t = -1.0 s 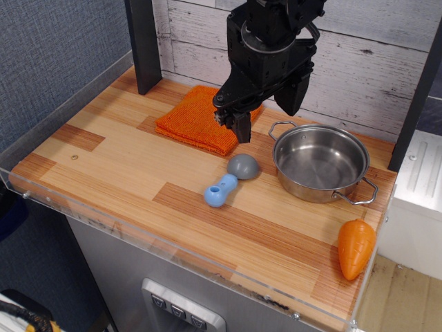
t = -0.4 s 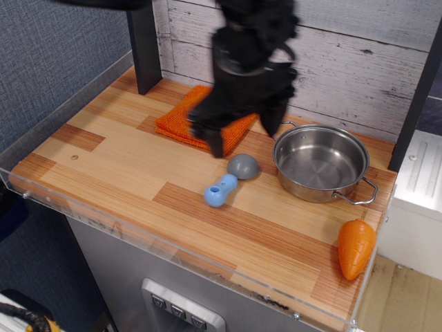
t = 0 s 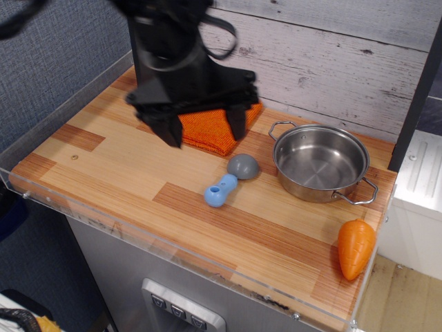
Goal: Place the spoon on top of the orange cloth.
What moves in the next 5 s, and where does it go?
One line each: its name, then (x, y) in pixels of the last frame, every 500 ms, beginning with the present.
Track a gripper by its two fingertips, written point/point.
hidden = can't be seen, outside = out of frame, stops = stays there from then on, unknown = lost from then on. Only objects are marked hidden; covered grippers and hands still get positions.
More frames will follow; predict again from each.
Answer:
blue and gray spoon: (232, 179) (232, 179) (232, 179) (232, 179) (227, 178) (222, 164) (211, 127) (195, 84) (194, 64) (201, 90) (204, 104)
black robot gripper: (176, 146)/(239, 139) (177, 158)/(232, 170) (192, 178)/(242, 201) (196, 185)/(238, 202) (203, 190)/(227, 200) (198, 176)/(224, 184) (191, 140)/(219, 145) (175, 99)/(204, 102) (176, 77)/(204, 79) (185, 103)/(210, 106) (189, 117)/(211, 120)

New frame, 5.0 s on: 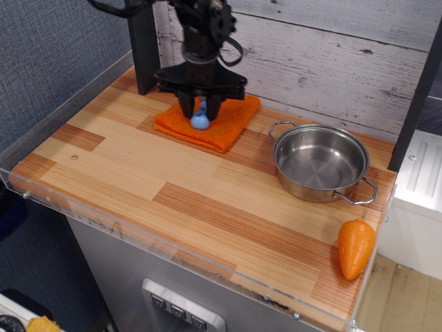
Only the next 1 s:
blue and gray spoon: (204, 104) (211, 108) (212, 108)
black robot gripper: (189, 117)/(211, 120) (196, 121)/(238, 122) (200, 115)/(249, 116)

